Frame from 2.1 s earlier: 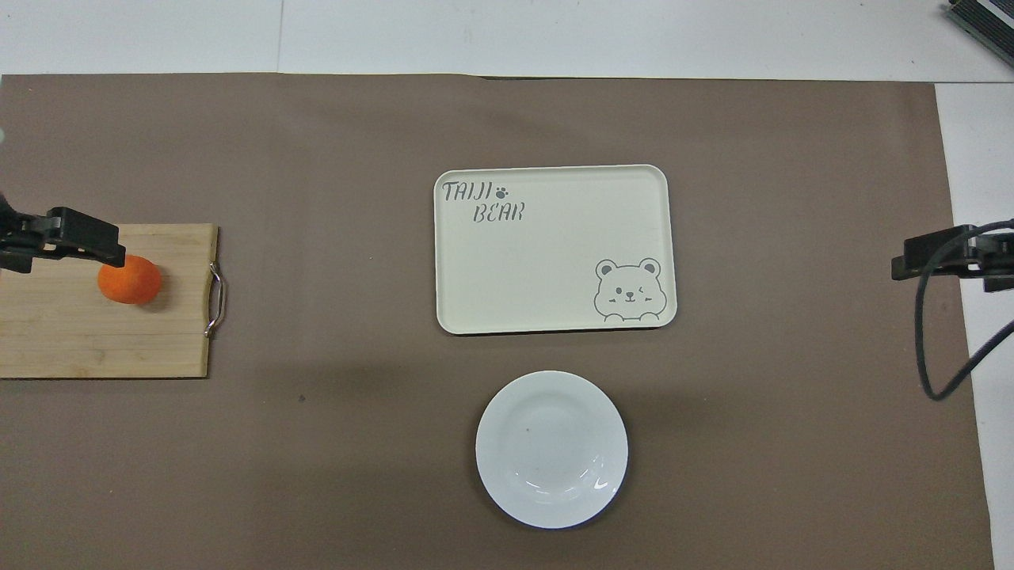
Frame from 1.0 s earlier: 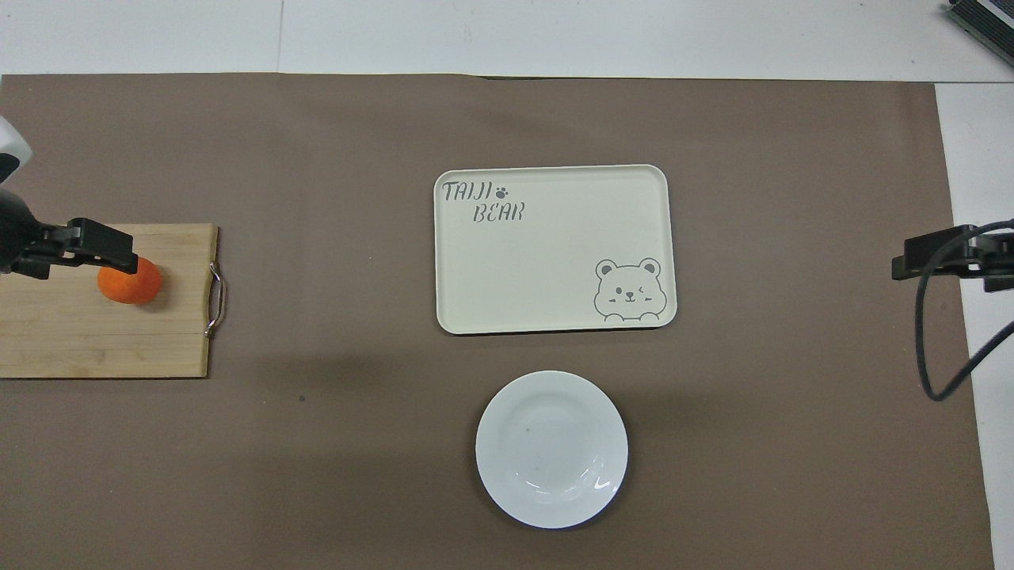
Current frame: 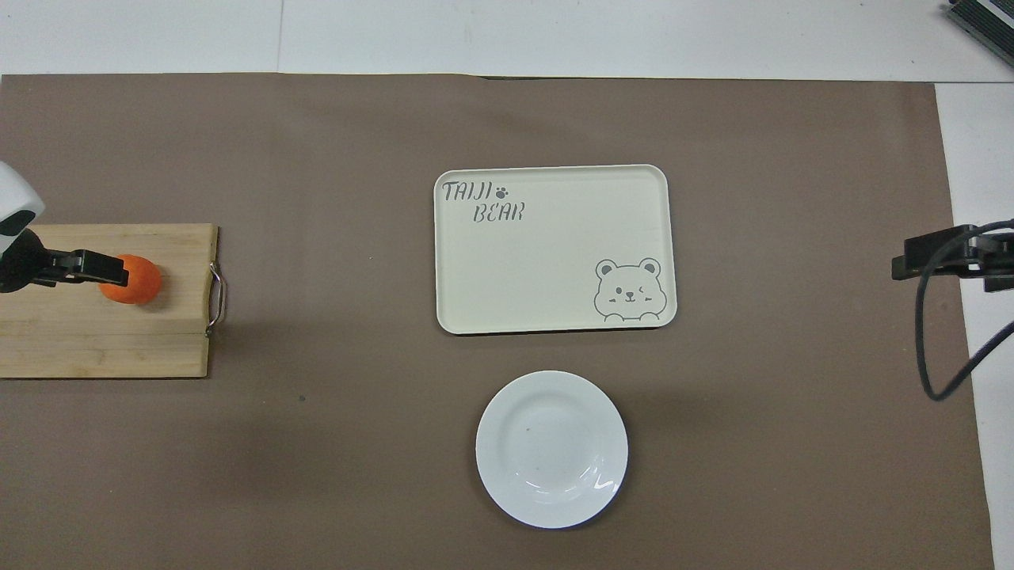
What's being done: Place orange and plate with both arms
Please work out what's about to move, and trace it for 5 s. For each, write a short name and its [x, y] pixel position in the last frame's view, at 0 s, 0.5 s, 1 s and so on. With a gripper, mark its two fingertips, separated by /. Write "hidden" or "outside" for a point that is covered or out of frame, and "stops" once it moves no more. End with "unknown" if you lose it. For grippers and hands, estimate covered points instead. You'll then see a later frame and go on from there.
orange: [130, 280] [130, 280] [130, 280] [130, 280] [126, 275] [118, 254] [112, 231] [89, 245] [105, 260] [240, 296] [350, 328]
robot's left gripper: [115, 275]/[46, 276] [133, 274]/[70, 275] [149, 273]/[90, 274] [156, 281]/[104, 281] [151, 276]/[106, 275] [144, 244]/[95, 242] [153, 235]/[95, 239] [124, 253]/[58, 261] [206, 278]/[142, 282] [335, 311]/[273, 313] [454, 358]/[400, 364]

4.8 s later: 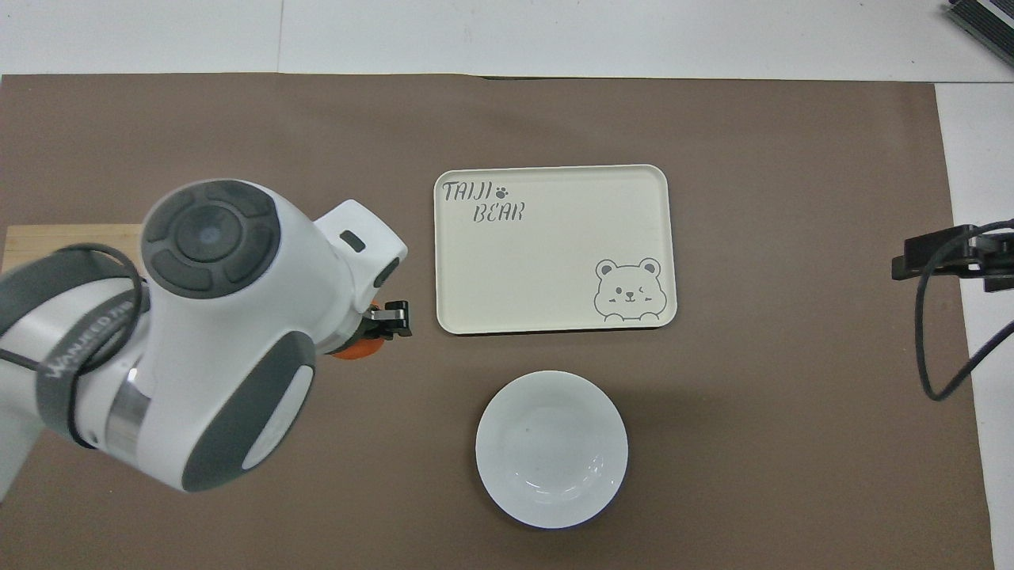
orange: [350, 328] hidden hidden hidden [542, 440] hidden [543, 442] stops
robot's left gripper: [414, 338]/[356, 343] [502, 381]/[452, 389] [532, 419]/[485, 427] [542, 423]/[496, 433] [567, 435]/[515, 446] [564, 414]/[507, 431] [485, 345]/[419, 363] [351, 259]/[277, 271] [216, 226]/[139, 233] [138, 241]/[55, 250] [120, 262]/[30, 270]
robot's right gripper: [986, 281]/[900, 269] [986, 281]/[900, 269] [985, 281]/[899, 269] [977, 275]/[892, 267] [975, 282]/[890, 274] [911, 302]/[841, 300] [830, 343]/[778, 341] [749, 383]/[713, 383] [698, 402]/[667, 398] [647, 416]/[615, 412] [627, 425]/[599, 422]

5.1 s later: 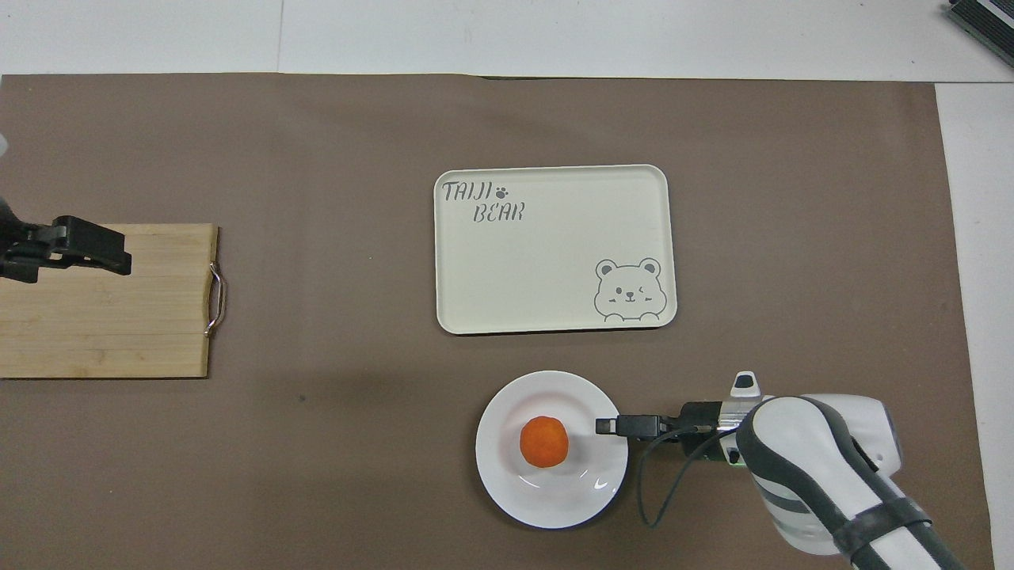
orange: [543, 442] [542, 441] [533, 437] [510, 419] [494, 396] [487, 370] [480, 329] [491, 272] [508, 211] [506, 239] [523, 223]
white plate: [551, 448] [550, 448] [544, 446] [539, 429] [532, 404] [528, 376] [523, 334] [532, 269] [542, 231] [541, 244] [544, 249]
robot's right gripper: [626, 428]/[598, 424] [612, 440]/[585, 435] [596, 440]/[593, 439] [593, 423]/[591, 423] [587, 396]/[586, 396] [585, 363]/[583, 363] [585, 331]/[583, 331] [599, 251]/[597, 251] [591, 241]/[590, 240] [593, 244]/[592, 243] [604, 252]/[595, 249]

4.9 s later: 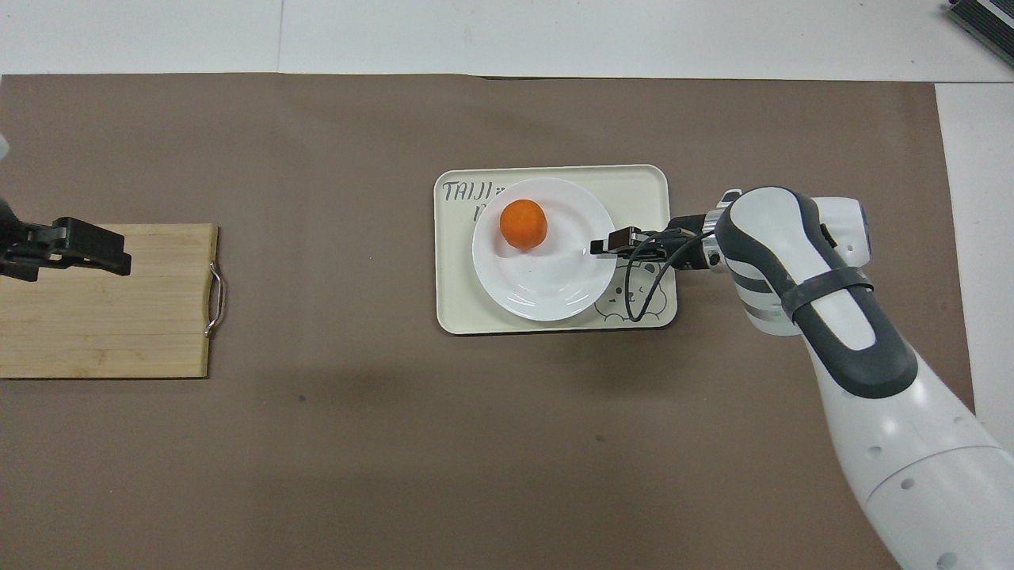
robot's right gripper: [600, 250]/[593, 247] [646, 244]/[611, 239] [719, 217]/[669, 223] [797, 235]/[738, 228] [879, 268]/[816, 252] [947, 265]/[875, 252] outside/[925, 268] [998, 282]/[908, 277] [1003, 286]/[912, 281] [1009, 286]/[915, 282] [1006, 275]/[913, 272]

